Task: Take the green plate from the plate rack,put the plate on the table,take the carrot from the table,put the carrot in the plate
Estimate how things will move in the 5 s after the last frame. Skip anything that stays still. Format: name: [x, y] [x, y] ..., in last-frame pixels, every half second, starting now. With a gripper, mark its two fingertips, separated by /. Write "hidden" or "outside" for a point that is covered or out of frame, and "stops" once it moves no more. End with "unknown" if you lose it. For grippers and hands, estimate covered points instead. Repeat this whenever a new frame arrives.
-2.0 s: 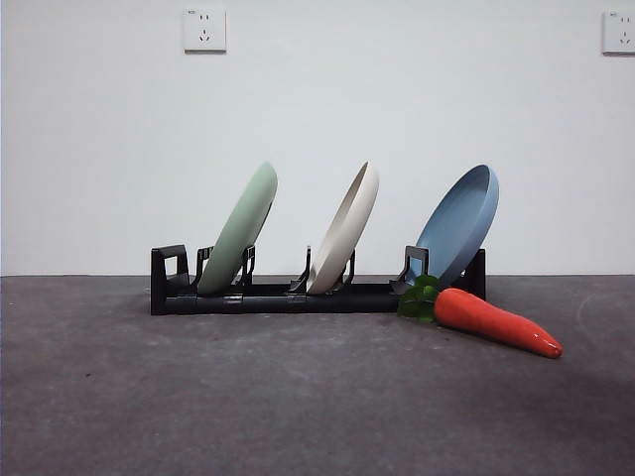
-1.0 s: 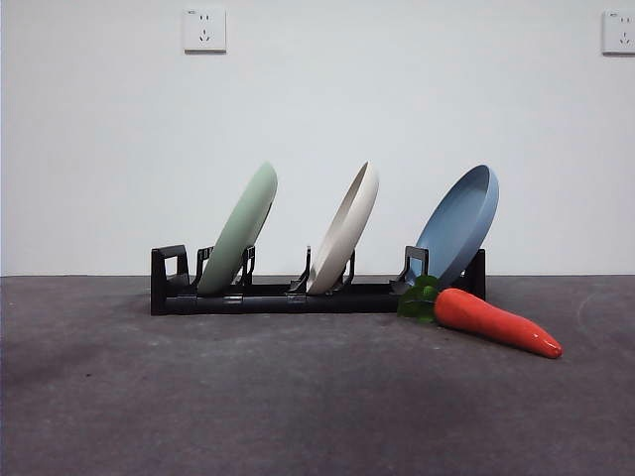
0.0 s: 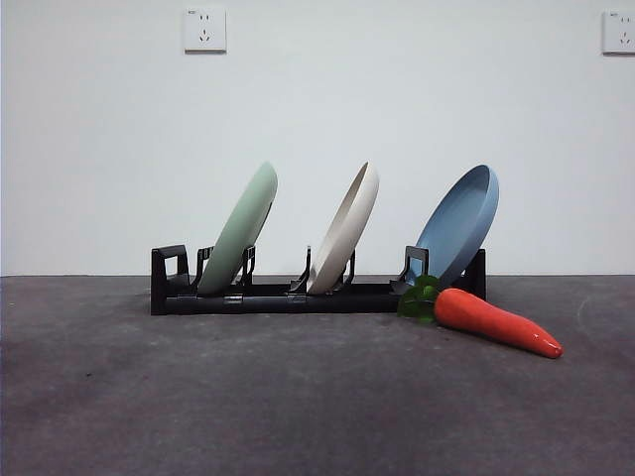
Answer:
green plate: [237, 228] [237, 228] [237, 228] [237, 228] [238, 226] [241, 171] [219, 77] [251, 192] [283, 315] [289, 348] [289, 350]
left gripper: outside [97, 45]/[146, 22] [219, 150]/[272, 129] [241, 193]/[286, 185] [256, 195]/[272, 196] [257, 132]/[268, 134] [252, 25]/[259, 34] [290, 174]/[295, 187] [315, 324]/[319, 342] [321, 312]/[350, 342] outside
right gripper: outside outside outside outside outside outside outside outside outside [521, 0]/[580, 31] [464, 194]/[531, 216]

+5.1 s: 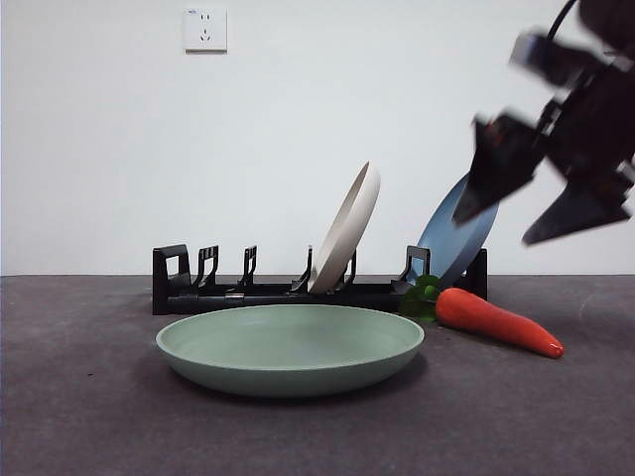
orange carrot with green leaves: [479, 318] [479, 318] [461, 283] [339, 265] [285, 328] [280, 331] stops
right gripper: [455, 222]/[524, 242] [439, 319]/[504, 314] [448, 284]/[479, 279] [328, 267]/[364, 261] [269, 305]/[325, 308] [355, 164]/[436, 210] [508, 7]/[583, 96] outside outside outside outside

